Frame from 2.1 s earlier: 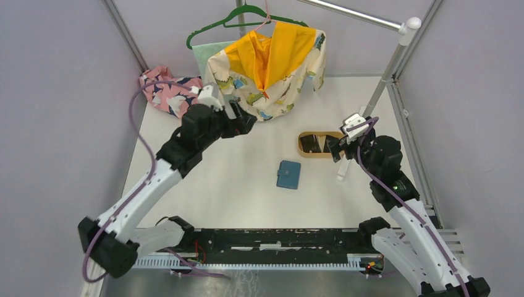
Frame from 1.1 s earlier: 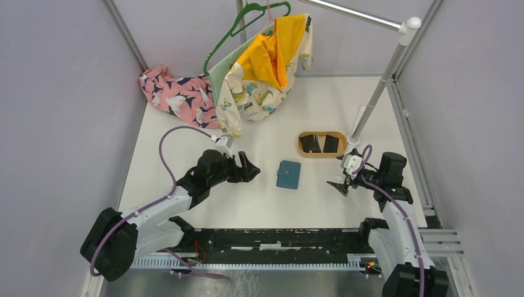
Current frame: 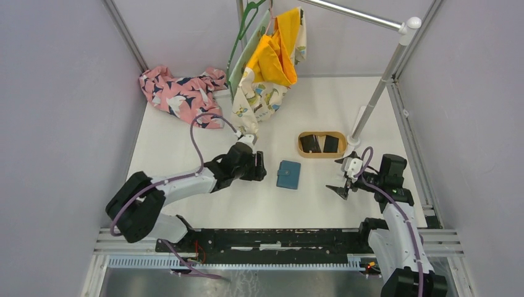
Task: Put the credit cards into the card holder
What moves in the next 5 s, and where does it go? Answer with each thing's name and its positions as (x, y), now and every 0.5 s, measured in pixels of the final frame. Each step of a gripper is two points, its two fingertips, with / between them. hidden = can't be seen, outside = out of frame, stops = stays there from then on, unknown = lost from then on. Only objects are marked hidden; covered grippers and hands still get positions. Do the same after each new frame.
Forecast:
blue card holder: (288, 175) (290, 179) (291, 183) (293, 186) (296, 187) stops
robot's left gripper: (252, 170)/(265, 172) (277, 169)/(289, 172) (289, 166)/(289, 166) (286, 189)/(286, 189) (295, 175)/(295, 175) (300, 176)/(300, 176) (288, 176)/(297, 183) (293, 180)/(298, 185) (293, 181)/(298, 186) (295, 182)/(295, 182) (291, 183)/(291, 183)
robot's right gripper: (326, 184)/(334, 161) (324, 186)/(330, 163) (321, 190)/(326, 166) (311, 189)/(317, 173) (305, 188)/(311, 175) (304, 195)/(308, 176) (309, 191)/(313, 170) (311, 189)/(316, 169) (312, 189)/(317, 169) (312, 189)/(317, 170) (312, 202)/(311, 178)

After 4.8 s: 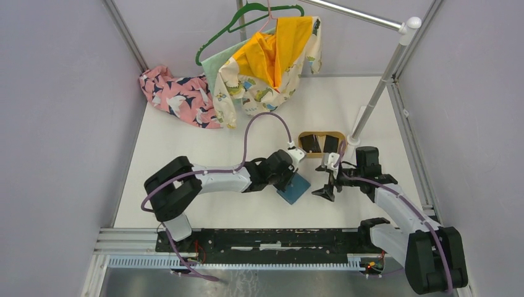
blue card holder: (293, 188) (300, 194) (298, 188) (298, 185) (295, 185) (286, 186) (283, 188) stops
robot's left gripper: (290, 182)/(290, 182) (293, 185)/(293, 185) (294, 173)/(294, 173) (289, 169)/(289, 169) (271, 177)/(271, 177) (251, 187)/(251, 187) (251, 190)/(251, 190) (251, 190)/(251, 190) (243, 186)/(248, 186) (257, 178)/(258, 179) (276, 181)/(279, 181)
robot's right gripper: (312, 192)/(315, 170) (312, 204)/(310, 181) (313, 196)/(314, 182) (312, 193)/(313, 176) (311, 194)/(312, 178) (309, 189)/(311, 178) (299, 187)/(299, 186) (291, 188)/(291, 186) (272, 193)/(272, 192) (276, 190)/(274, 186) (298, 193)/(298, 187)

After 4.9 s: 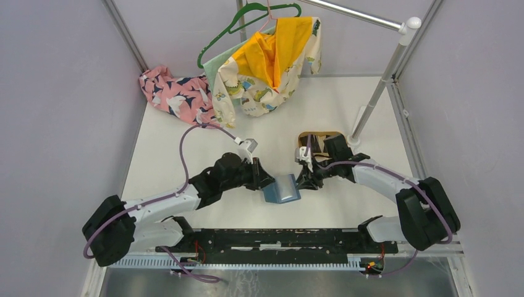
robot's left gripper: (272, 179)/(274, 180) (268, 190)/(274, 192) (270, 191)/(273, 192) (274, 191)/(276, 191) (275, 190)/(277, 191) (278, 191)/(279, 191) (279, 192)/(285, 193) (277, 191)/(288, 193) (270, 194)/(280, 195) (273, 192)/(275, 193) (274, 192)/(276, 192)

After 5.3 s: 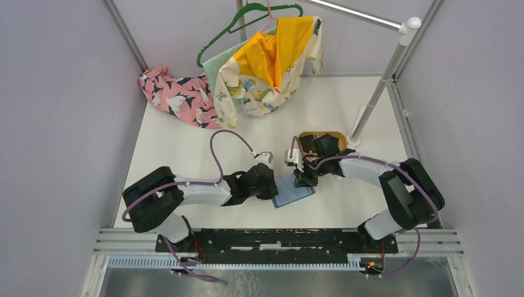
robot's left gripper: (276, 191)/(278, 191) (274, 191)/(282, 192) (272, 187)/(276, 188) (279, 193)/(283, 194) (281, 190)/(284, 190) (282, 190)/(284, 190) (282, 190)/(284, 190) (283, 190)/(290, 191) (281, 189)/(292, 191) (285, 189)/(288, 190) (287, 189)/(287, 189)
robot's right gripper: (295, 186)/(295, 184) (290, 193)/(290, 190) (289, 196)/(289, 192) (289, 196)/(289, 192) (292, 194)/(292, 190) (299, 187)/(299, 179) (301, 191)/(300, 183) (295, 190)/(295, 186) (289, 190)/(289, 187) (290, 189)/(290, 186) (299, 188)/(299, 183)

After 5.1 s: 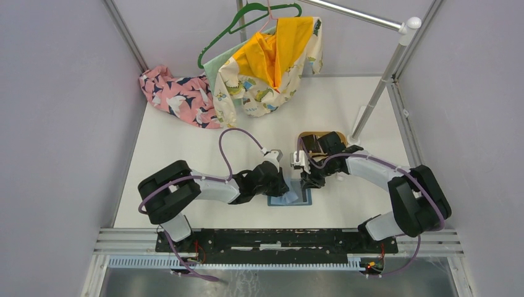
robot's left gripper: (287, 189)/(287, 189) (287, 189)/(288, 189) (286, 189)/(294, 191) (285, 191)/(296, 194) (285, 191)/(297, 194) (284, 192)/(292, 194) (285, 193)/(285, 193) stops
robot's right gripper: (301, 187)/(301, 183) (299, 189)/(298, 185) (293, 188)/(293, 184) (290, 192)/(290, 188) (289, 194)/(289, 189) (292, 190)/(292, 184) (296, 188)/(296, 181) (300, 187)/(301, 177) (299, 190)/(300, 177) (299, 190)/(299, 185) (298, 188)/(298, 187)

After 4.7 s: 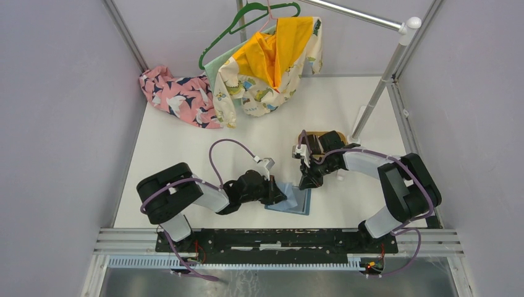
robot's left gripper: (286, 197)/(286, 197) (286, 197)/(286, 197) (286, 197)/(286, 197) (286, 197)/(286, 197) (282, 195)/(292, 197) (272, 195)/(283, 202) (267, 199)/(277, 215) (275, 195)/(286, 211) (281, 196)/(290, 208) (282, 199)/(287, 205) (273, 197)/(279, 201)

